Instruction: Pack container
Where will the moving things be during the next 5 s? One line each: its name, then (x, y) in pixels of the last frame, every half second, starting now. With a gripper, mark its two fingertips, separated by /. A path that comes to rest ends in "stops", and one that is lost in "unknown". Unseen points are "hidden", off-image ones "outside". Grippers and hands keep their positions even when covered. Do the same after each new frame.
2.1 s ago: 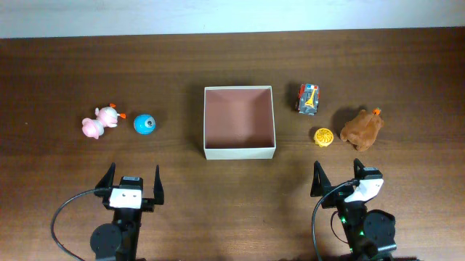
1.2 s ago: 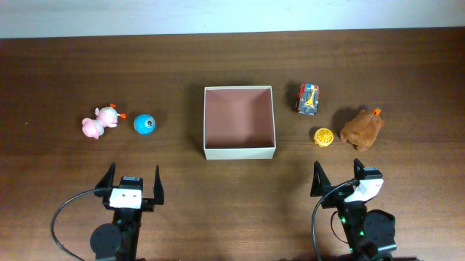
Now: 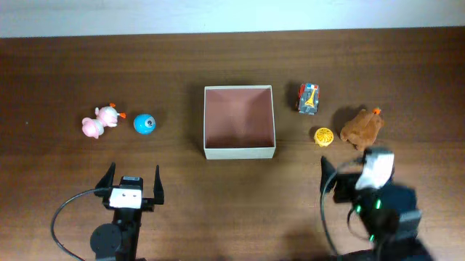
red and grey toy truck: (308, 99) (308, 99) (308, 99) (308, 99) (308, 99) (309, 101) (293, 82) (235, 98) (221, 106) (218, 110) (214, 114)
robot's right gripper: (323, 159)/(362, 157) (302, 113)/(338, 112) (297, 90)/(330, 93) (295, 95)/(325, 98) (301, 97)/(316, 99) (304, 101)/(317, 102) (297, 76)/(310, 78) (233, 100)/(244, 98) (219, 111)/(231, 109) (214, 106)/(227, 104) (209, 111)/(224, 109)

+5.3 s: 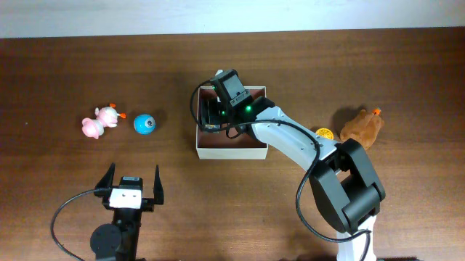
robot's right gripper: (201, 110)/(226, 107) (208, 117)/(232, 112) (220, 129)/(227, 127) (218, 137)/(225, 136) (213, 132)/(219, 131) (215, 133)/(220, 131) (213, 131)/(219, 129) (210, 131)/(228, 126) (249, 95)/(277, 90) (345, 90)/(376, 99) (346, 123)/(371, 133)

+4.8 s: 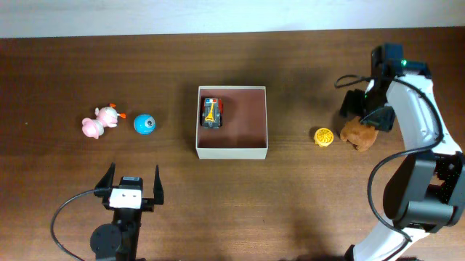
brown plush animal: (362, 130) (361, 131) (359, 133) (309, 90) (276, 87) (251, 104) (250, 122) stops
robot's right gripper: (345, 117)/(372, 126) (354, 130)/(367, 135) (359, 131)/(361, 132) (327, 80)/(329, 81) (253, 101)/(256, 101) (254, 109)/(257, 109) (247, 116)/(264, 114) (242, 122)/(258, 120) (240, 135)/(240, 135) (244, 144)/(244, 144) (249, 136)/(249, 136)

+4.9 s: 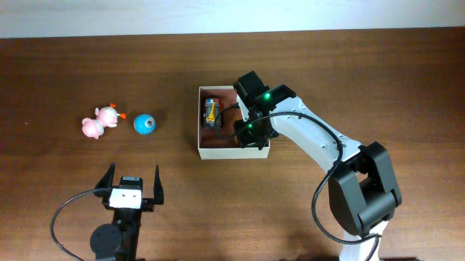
brown plush animal: (250, 125) (249, 119) (248, 115) (248, 116) (249, 117) (250, 118) stops
robot's right gripper: (247, 141)/(247, 141) (249, 129)/(249, 129) (245, 119)/(245, 119) (253, 129)/(253, 129) (259, 136)/(259, 136) (264, 143)/(264, 143) (263, 145)/(263, 145) (261, 149)/(261, 149) (257, 127)/(262, 126) (307, 111)/(339, 111) (313, 135)/(340, 138)

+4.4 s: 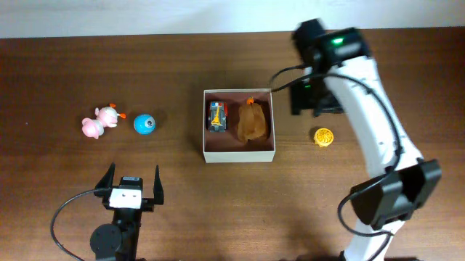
small yellow round toy: (323, 137) (323, 137) (323, 137) (323, 137) (323, 137) (323, 137) (324, 138) (320, 128) (273, 103) (238, 107) hidden
robot's right gripper: (300, 113)/(331, 111) (312, 129)/(340, 132) (311, 138)/(336, 141) (312, 136)/(337, 139) (314, 135)/(337, 137) (315, 137)/(333, 139) (318, 138)/(330, 140) (311, 125)/(323, 126) (264, 103)/(274, 101) (231, 110)/(242, 106) (227, 107)/(245, 100)

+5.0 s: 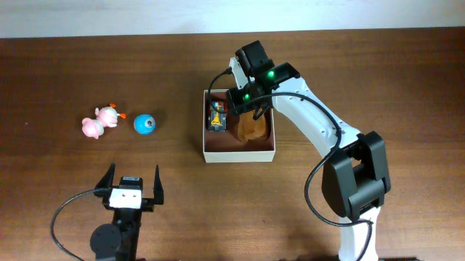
robot's left gripper: (116, 164)/(156, 167) (116, 164)/(156, 167) (116, 164)/(156, 167) (115, 164)/(156, 167) (117, 156)/(159, 162) (125, 99)/(160, 103) (115, 104)/(149, 97) (75, 131)/(104, 110) (81, 140)/(102, 123) (90, 135)/(98, 129) (98, 131)/(99, 131)
robot's right gripper: (227, 107)/(245, 100) (227, 113)/(254, 103) (292, 77)/(327, 81) (356, 93)/(389, 109) (356, 101)/(388, 118) stops

